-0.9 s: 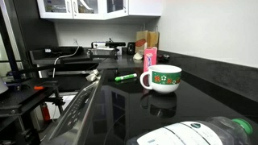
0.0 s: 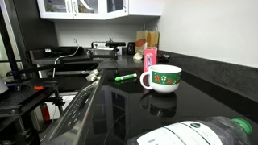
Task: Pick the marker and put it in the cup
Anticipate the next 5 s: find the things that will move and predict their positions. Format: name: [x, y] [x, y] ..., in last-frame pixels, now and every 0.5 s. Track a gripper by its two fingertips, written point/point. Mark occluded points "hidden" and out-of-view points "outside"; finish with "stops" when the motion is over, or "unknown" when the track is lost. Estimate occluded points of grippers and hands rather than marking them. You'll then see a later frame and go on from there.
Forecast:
green and white marker: [126, 77] [126, 77] [126, 77] [126, 77] [126, 77] [126, 77] [126, 77] [126, 77] [127, 76] [139, 69] [142, 59]
gripper: outside outside/[104, 7] [128, 34]/[120, 36] [140, 54]/[131, 52] [145, 68]/[136, 64] [141, 72]/[133, 68] [138, 76]/[131, 71] [135, 78]/[130, 74] [134, 77]/[133, 75] [149, 67]/[146, 66] [149, 53]/[145, 52]

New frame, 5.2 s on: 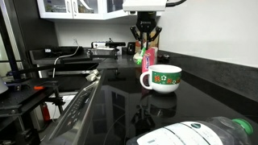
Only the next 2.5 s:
green and white marker: [141, 56] [148, 53] [149, 56] [153, 60] [158, 67] [160, 74]
gripper: [147, 50]/[143, 49] [151, 46]/[146, 46] [146, 44]/[142, 45] [153, 50]/[149, 51] [160, 52]/[154, 52] [172, 48]/[153, 46]

